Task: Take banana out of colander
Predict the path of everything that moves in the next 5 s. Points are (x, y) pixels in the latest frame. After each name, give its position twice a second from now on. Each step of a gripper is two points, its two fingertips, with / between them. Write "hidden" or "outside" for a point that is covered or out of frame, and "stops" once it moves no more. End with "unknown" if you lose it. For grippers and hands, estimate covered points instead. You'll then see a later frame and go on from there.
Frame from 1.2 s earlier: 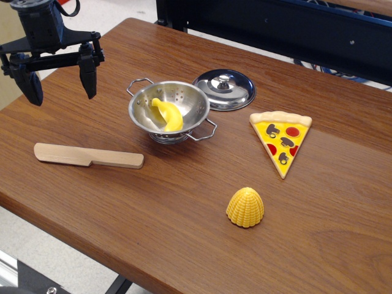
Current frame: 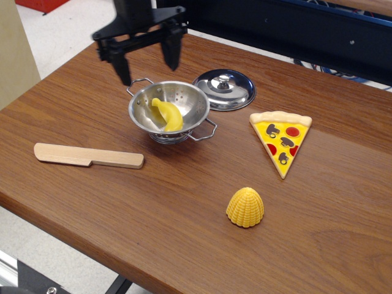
yellow toy banana: (169, 115) (169, 115) (169, 115) (169, 115) (171, 115) (174, 108) (194, 79) (245, 85) (326, 116) (337, 163) (332, 185)
black robot gripper: (127, 85)/(173, 70) (145, 100)/(191, 88) (147, 110)/(192, 99) (151, 119)/(190, 110) (160, 122)/(188, 115) (166, 116)/(189, 109) (186, 87)/(208, 79) (237, 93)/(258, 85) (314, 123)/(337, 115) (325, 167)/(349, 159) (320, 188)/(344, 181)

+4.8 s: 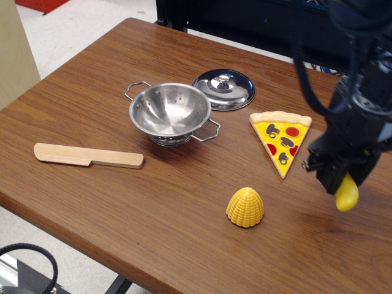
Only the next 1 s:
yellow toy banana: (344, 190) (315, 176) (324, 189)
black robot gripper: (331, 193)/(355, 186) (303, 182)/(327, 174) (288, 194)/(333, 183)

